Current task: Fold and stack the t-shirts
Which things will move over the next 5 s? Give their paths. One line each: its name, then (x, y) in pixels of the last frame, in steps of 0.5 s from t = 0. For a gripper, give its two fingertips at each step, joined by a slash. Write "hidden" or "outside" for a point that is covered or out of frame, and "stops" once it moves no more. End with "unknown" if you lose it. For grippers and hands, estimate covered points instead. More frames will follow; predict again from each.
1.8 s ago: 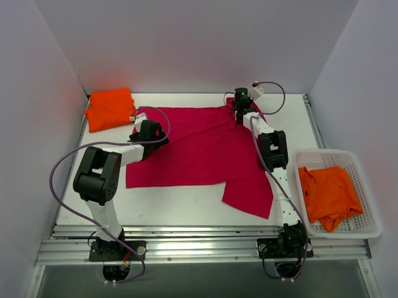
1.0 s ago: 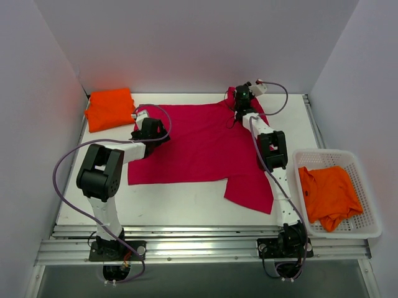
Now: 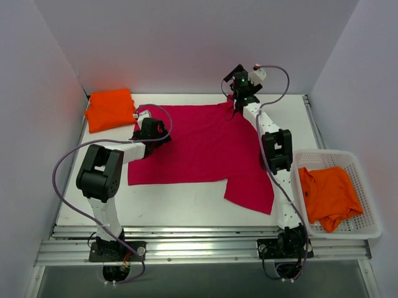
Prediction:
crimson t-shirt: (208, 150) (208, 151) (208, 151) (209, 160) (208, 174) stops
left gripper: (151, 140)/(160, 138) (142, 131)/(162, 118) (146, 130)/(159, 122) (149, 145)/(157, 142) (146, 168)/(152, 166) (115, 163)/(139, 147) (117, 129)/(144, 115) (118, 120)/(143, 107) stops
right gripper: (228, 78)/(256, 90) (236, 117)/(259, 126) (244, 138)/(250, 141) (244, 155)/(249, 157) (246, 181)/(252, 184) (237, 158)/(266, 174) (220, 122)/(243, 133) (223, 125)/(237, 131) (227, 128)/(233, 131) (229, 127)/(234, 129) (225, 118)/(229, 119)

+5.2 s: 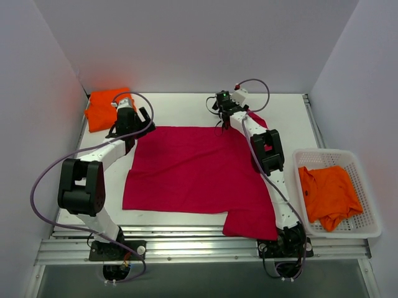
left gripper: (118, 121)/(142, 108) (119, 122)/(144, 110) (119, 123)/(144, 110) (120, 123)/(145, 112) (121, 123)/(146, 111) (121, 123)/(146, 111) (121, 123)/(146, 112) (121, 122)/(146, 110) (125, 116)/(148, 103) (142, 127)/(152, 124) (148, 127)/(152, 125)
right gripper: (222, 112)/(226, 114) (229, 106)/(248, 116) (238, 107)/(257, 117) (243, 111)/(258, 117) (241, 109)/(257, 117) (237, 107)/(254, 115) (240, 106)/(254, 114) (256, 103)/(271, 111) (256, 104)/(274, 113) (254, 123)/(263, 125) (251, 124)/(255, 126)

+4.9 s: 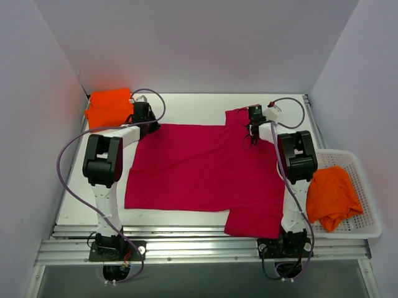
crimson t-shirt: (211, 170) (211, 163) (210, 159) (210, 158) (213, 158) stops
left gripper: (147, 127)/(152, 126) (149, 125)/(154, 124) (150, 118)/(155, 117) (147, 116)/(158, 113) (124, 91)/(145, 81) (123, 113)/(149, 100) (134, 151)/(161, 139) (134, 154)/(162, 144) (135, 156)/(165, 148) stops
right gripper: (252, 126)/(256, 127) (249, 119)/(253, 121) (248, 117)/(253, 118) (247, 116)/(256, 118) (249, 103)/(276, 112) (266, 129)/(303, 145) (265, 165)/(301, 181) (242, 164)/(270, 180) (230, 191)/(248, 208) (236, 207)/(254, 224) (243, 200)/(258, 216)

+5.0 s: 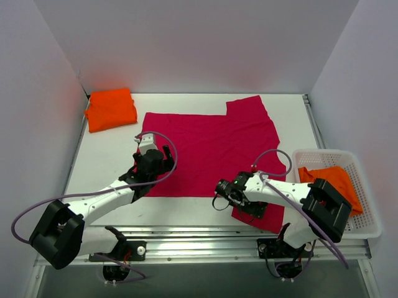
right gripper: (243, 199)/(259, 215) (243, 201)/(257, 216) (239, 204)/(251, 213) (231, 204)/(250, 208) (232, 206)/(252, 209) (233, 207)/(254, 210) (232, 205)/(249, 213) (226, 200)/(243, 210) (219, 195)/(237, 207) (223, 206)/(241, 222) (228, 215)/(246, 232)

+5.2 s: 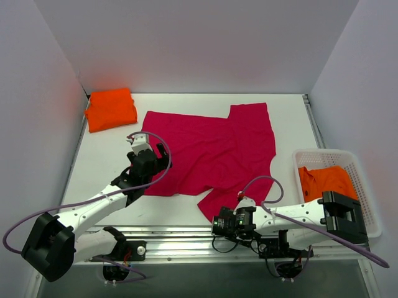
crimson t-shirt: (208, 158) (208, 158) (208, 158) (209, 157) (210, 155) (210, 154) (210, 153) (210, 152) (210, 153) (212, 151) (213, 148)
left gripper: (130, 154)/(159, 145) (131, 155)/(161, 146) (131, 157)/(161, 147) (128, 165)/(153, 154) (129, 178)/(148, 167) (138, 186)/(152, 177) (148, 189)/(157, 184) (155, 191)/(160, 189) (154, 187)/(158, 184) (149, 169)/(153, 167) (150, 154)/(154, 152)
right gripper: (230, 219)/(248, 235) (228, 213)/(246, 230) (225, 210)/(244, 226) (233, 208)/(249, 224) (249, 202)/(261, 216) (257, 196)/(265, 206) (261, 191)/(267, 198) (263, 188)/(268, 192) (260, 186)/(265, 191) (254, 180)/(259, 185) (250, 165)/(254, 168)

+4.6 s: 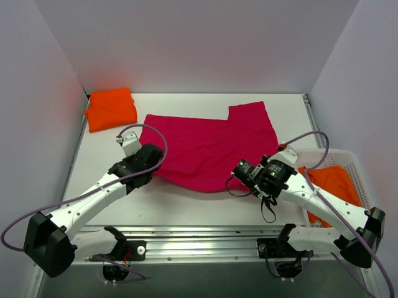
left gripper: (147, 163)/(152, 161) (151, 151)/(155, 149) (151, 144)/(157, 142) (140, 145)/(156, 136) (131, 153)/(152, 140) (134, 168)/(155, 154) (144, 168)/(154, 161) (148, 163)/(152, 161) (145, 165)/(148, 163) stops
right gripper: (251, 176)/(256, 180) (249, 162)/(254, 165) (250, 149)/(257, 153) (247, 136)/(264, 148) (246, 141)/(268, 156) (248, 156)/(268, 169) (255, 165)/(271, 176) (260, 167)/(274, 176) (262, 166)/(275, 175) (250, 164)/(262, 172) (243, 168)/(253, 173)

